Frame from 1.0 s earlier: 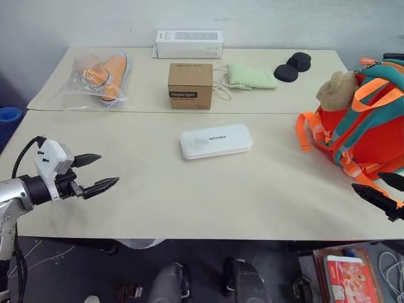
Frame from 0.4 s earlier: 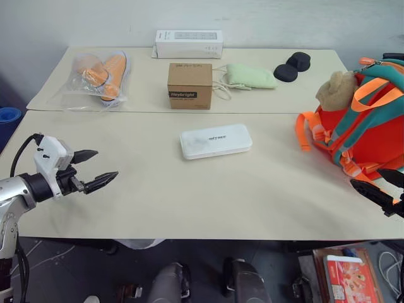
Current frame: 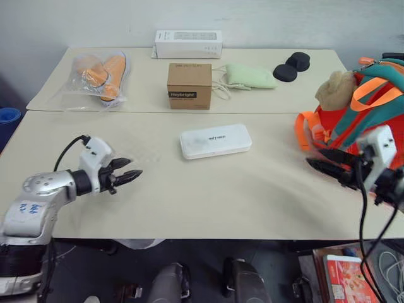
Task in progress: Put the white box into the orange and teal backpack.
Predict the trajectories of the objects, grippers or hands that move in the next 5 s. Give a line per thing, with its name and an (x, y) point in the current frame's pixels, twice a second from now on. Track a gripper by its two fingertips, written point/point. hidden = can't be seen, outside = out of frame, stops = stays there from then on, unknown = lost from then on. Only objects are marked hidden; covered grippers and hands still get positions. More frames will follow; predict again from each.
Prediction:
white flat plastic box: (216, 141) (216, 141) (211, 141) (210, 142) (210, 142) (209, 142) (206, 139) (201, 123) (199, 90) (195, 82) (172, 62)
orange and teal backpack: (370, 120) (370, 120) (365, 118) (365, 118) (365, 118) (365, 118) (365, 118) (365, 118) (365, 118) (361, 118) (338, 118)
beige plush keychain: (337, 92) (337, 92) (330, 88) (330, 88) (330, 88) (330, 88) (330, 88) (330, 88) (330, 88) (324, 90) (290, 95)
left gripper: (143, 171)/(132, 161) (161, 148)/(159, 145) (177, 148)/(174, 146) (172, 152)/(170, 150) (172, 155)/(167, 155) (183, 143)/(173, 149) (201, 145)/(190, 152) (194, 133)/(183, 141) (189, 108)/(177, 118) (187, 104)/(175, 113) (168, 87)/(157, 96)
right gripper: (306, 160)/(317, 150) (258, 138)/(259, 136) (246, 139)/(249, 136) (248, 146)/(251, 144) (254, 141)/(256, 138) (244, 142)/(247, 140) (243, 144)/(246, 141) (258, 152)/(265, 148) (316, 162)/(334, 154) (316, 131)/(321, 125) (291, 138)/(308, 131)

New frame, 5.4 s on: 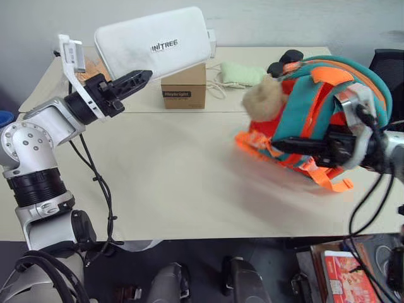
white flat plastic box: (153, 45) (166, 80) (208, 104) (212, 106) (240, 121) hidden hidden hidden hidden hidden hidden
orange and teal backpack: (319, 119) (292, 133) (301, 139) (301, 141) (301, 140) (302, 137) (295, 134) (298, 137) (299, 138) (296, 138) (292, 137)
beige plush keychain: (264, 100) (252, 133) (260, 138) (263, 147) (260, 149) (253, 143) (234, 124) (238, 116) (236, 118) (226, 136) (215, 154)
left gripper: (152, 73)/(143, 83) (156, 108)/(146, 112) (189, 128)/(180, 118) (187, 128)/(183, 112) (218, 136)/(217, 119) (268, 143)/(267, 123) (215, 143)/(214, 111) (236, 131)/(229, 100) (243, 131)/(236, 103) (229, 143)/(226, 123) (215, 155)/(217, 143)
right gripper: (271, 144)/(297, 136) (281, 178)/(297, 161) (277, 187)/(292, 168) (281, 190)/(294, 169) (279, 186)/(293, 167) (267, 180)/(284, 163) (265, 179)/(282, 163) (265, 182)/(282, 165) (265, 182)/(283, 166) (266, 181)/(283, 165) (267, 179)/(284, 164)

